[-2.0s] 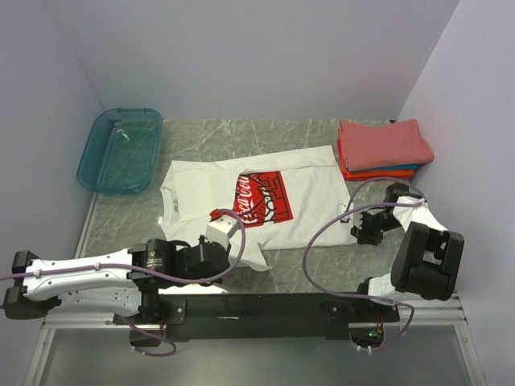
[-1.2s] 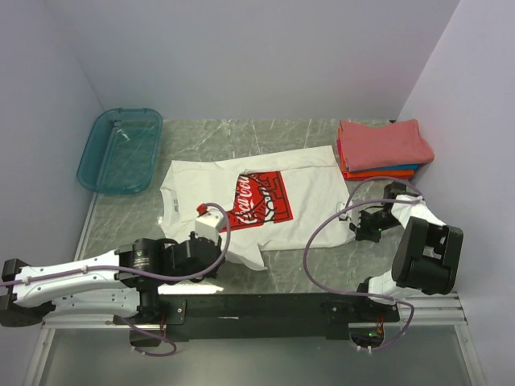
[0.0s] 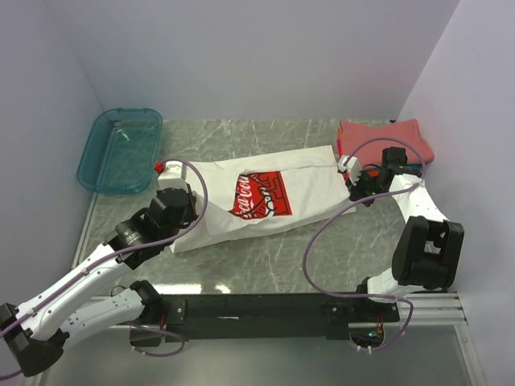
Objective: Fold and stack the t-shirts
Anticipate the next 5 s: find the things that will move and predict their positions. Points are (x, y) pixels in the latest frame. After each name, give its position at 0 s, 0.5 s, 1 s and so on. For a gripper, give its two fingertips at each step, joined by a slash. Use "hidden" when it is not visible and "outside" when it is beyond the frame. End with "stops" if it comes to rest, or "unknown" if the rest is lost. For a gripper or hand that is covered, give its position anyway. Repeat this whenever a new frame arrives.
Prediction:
robot's left gripper: (194, 198)/(194, 198) (183, 187)/(183, 187) (183, 184)/(183, 184) (185, 178)/(185, 178) (188, 173)/(188, 173) (190, 166)/(190, 166) (192, 162)/(192, 162) (196, 156)/(196, 156) (202, 155)/(202, 155) (206, 149)/(206, 149) (206, 148)/(213, 149)
robot's right gripper: (350, 198)/(350, 198) (353, 195)/(353, 195) (348, 190)/(348, 190) (347, 190)/(347, 190) (344, 189)/(344, 189) (342, 187)/(347, 184) (340, 186)/(344, 182) (336, 191)/(341, 187) stops

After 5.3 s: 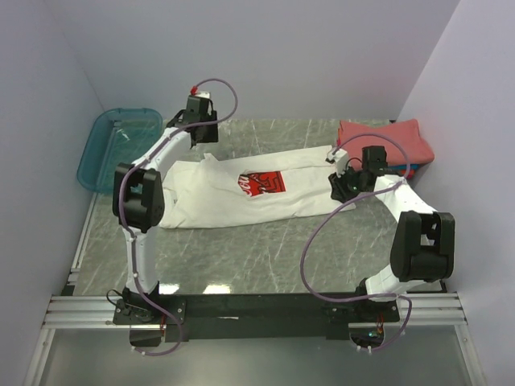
robot's left gripper: (198, 137)/(213, 137) (148, 169)/(169, 158) (144, 200)/(165, 187) (144, 201)/(165, 188) (145, 201)/(165, 188) (145, 201)/(165, 188) (164, 205)/(179, 196) stops
robot's right gripper: (331, 197)/(335, 193) (256, 198)/(258, 191) (210, 193)/(214, 187) (207, 186)/(212, 181) (214, 183)/(214, 183) (246, 160)/(258, 149) (240, 157)/(248, 149) (234, 174)/(242, 171) (231, 170)/(239, 168) (234, 171)/(235, 171) (238, 167)/(238, 167)

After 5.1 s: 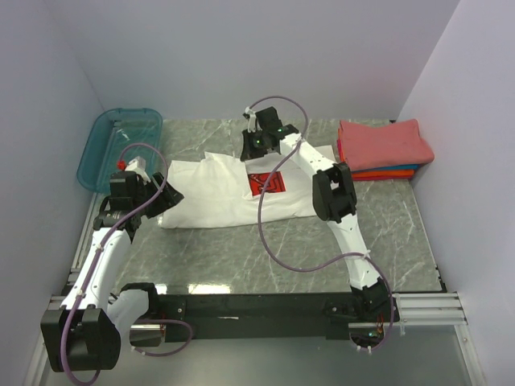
robot's left gripper: (167, 204)/(182, 196) (167, 204)/(182, 196) (169, 209)/(181, 204) (169, 212)/(178, 208) (170, 216)/(177, 213) (165, 222)/(175, 218) (172, 219)/(172, 219) (173, 214)/(173, 214) (177, 213)/(177, 213) stops
robot's right gripper: (241, 160)/(241, 160) (245, 157)/(252, 156) (260, 170)/(266, 163) (276, 196)/(280, 188) (287, 191)/(292, 184) (299, 191)/(304, 184) (307, 189)/(313, 182) (351, 200)/(359, 197) (349, 198)/(356, 197) (347, 200)/(353, 199) (351, 200)/(351, 200)

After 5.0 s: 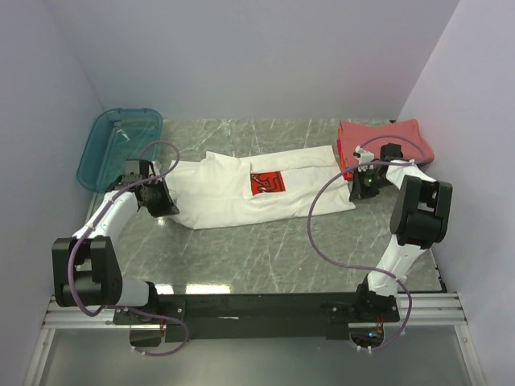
white t-shirt with red logo: (256, 190) (257, 190) (257, 191) (258, 195) (259, 202) (260, 208) stops
robot's left gripper: (178, 211)/(178, 211) (179, 210)/(179, 210) (179, 220)/(179, 220) (180, 227)/(180, 227) (186, 249)/(186, 249) (186, 259)/(186, 259) stops
robot's right gripper: (350, 200)/(350, 200) (358, 202)/(358, 202) (360, 205)/(360, 205) (362, 205)/(362, 205) (364, 205)/(364, 205) (368, 204)/(368, 204) (370, 200)/(370, 200) (360, 203)/(363, 203) (371, 192)/(375, 192) (358, 203)/(362, 203) (356, 203)/(361, 202)

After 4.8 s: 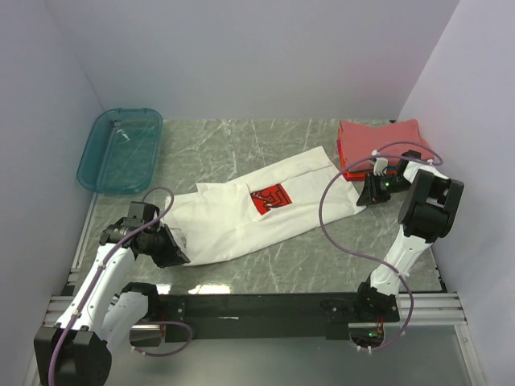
white t-shirt with red logo: (260, 210) (260, 210) (260, 210) (260, 212) (261, 216) (260, 218) (259, 216) (259, 205) (257, 197) (255, 191) (251, 190)
robot's left gripper: (188, 260)/(188, 260) (188, 260)/(188, 260) (188, 260)/(188, 260) (188, 265)/(188, 265) (181, 261)/(191, 253) (178, 229)/(189, 219) (179, 220)/(185, 214) (183, 194)/(189, 189) (188, 164)/(194, 160) (164, 134)/(176, 125) (122, 165)/(137, 153)
robot's right gripper: (357, 204)/(360, 204) (359, 200)/(362, 200) (359, 201)/(359, 201) (362, 200)/(362, 200) (363, 199)/(365, 199) (365, 202)/(370, 201) (366, 200)/(372, 198) (343, 199)/(348, 195) (285, 224)/(284, 212) (236, 225)/(234, 212) (218, 223)/(217, 218)

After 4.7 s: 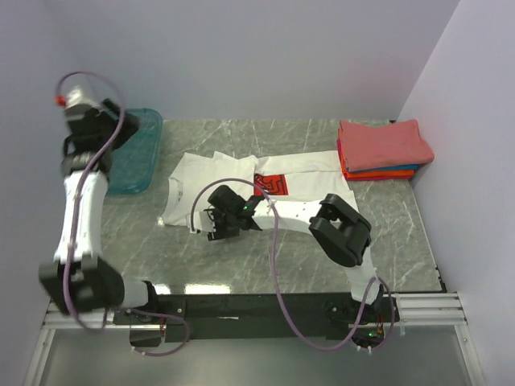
white t-shirt with red logo: (254, 189) (247, 192) (240, 194) (237, 198) (242, 205) (247, 212) (252, 218) (252, 218) (252, 218) (255, 213) (277, 191)
robot's left gripper: (126, 131)/(140, 119) (124, 177)/(140, 164) (123, 176)/(140, 163) (137, 185)/(153, 173) (141, 195)/(157, 183) (142, 194)/(158, 182) (144, 194)/(160, 183) (149, 195)/(164, 185) (150, 195)/(165, 185) (151, 195)/(165, 185) (169, 198)/(181, 188)
robot's right gripper: (224, 232)/(222, 219) (215, 221)/(215, 221) (194, 223)/(195, 214) (290, 230)/(292, 218) (300, 238)/(301, 233) (301, 268)/(301, 267) (263, 186)/(268, 178) (243, 176)/(252, 174) (239, 176)/(246, 175) (243, 179)/(243, 179) (284, 155)/(288, 156)

